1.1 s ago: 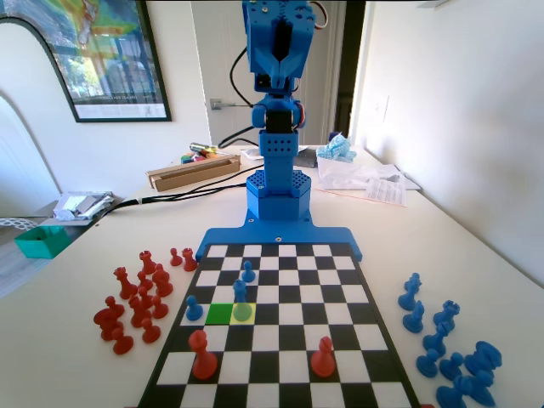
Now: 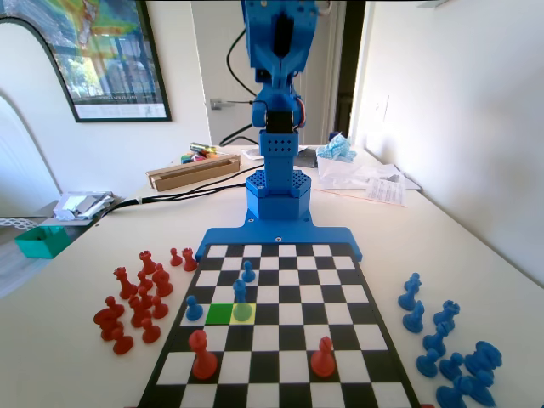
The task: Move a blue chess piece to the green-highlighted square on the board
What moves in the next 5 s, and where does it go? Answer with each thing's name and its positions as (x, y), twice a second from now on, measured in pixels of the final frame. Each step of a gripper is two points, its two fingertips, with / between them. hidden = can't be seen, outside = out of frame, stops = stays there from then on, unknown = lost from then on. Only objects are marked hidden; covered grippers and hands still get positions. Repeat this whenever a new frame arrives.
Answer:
gripper: (272, 109)/(272, 109) (216, 150)/(216, 150) (195, 252)/(205, 256) (196, 299)/(214, 308) (211, 315)/(231, 324) (237, 311)/(256, 317) (235, 315)/(254, 321) (231, 322)/(251, 329) (231, 326)/(250, 333) (238, 323)/(248, 326) (237, 325)/(242, 326)

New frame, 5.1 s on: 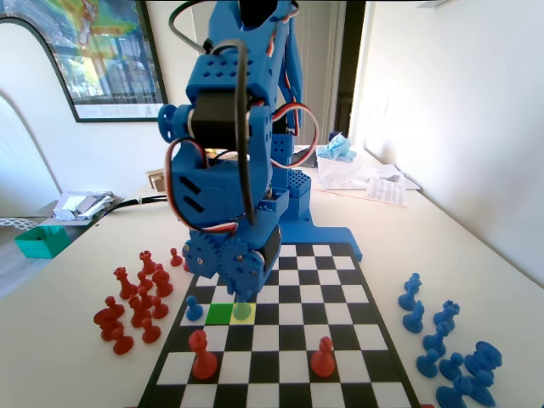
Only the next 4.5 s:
blue chess piece: (241, 300) (230, 300) (220, 300) stops
gripper: (237, 320)/(242, 321) (213, 315)/(217, 317) (206, 324)/(210, 326) (213, 319)/(217, 321) (216, 312)/(235, 320) (219, 212)/(248, 216) (262, 99)/(284, 100) (275, 123)/(283, 123) (275, 110)/(275, 110) (274, 105)/(274, 105)

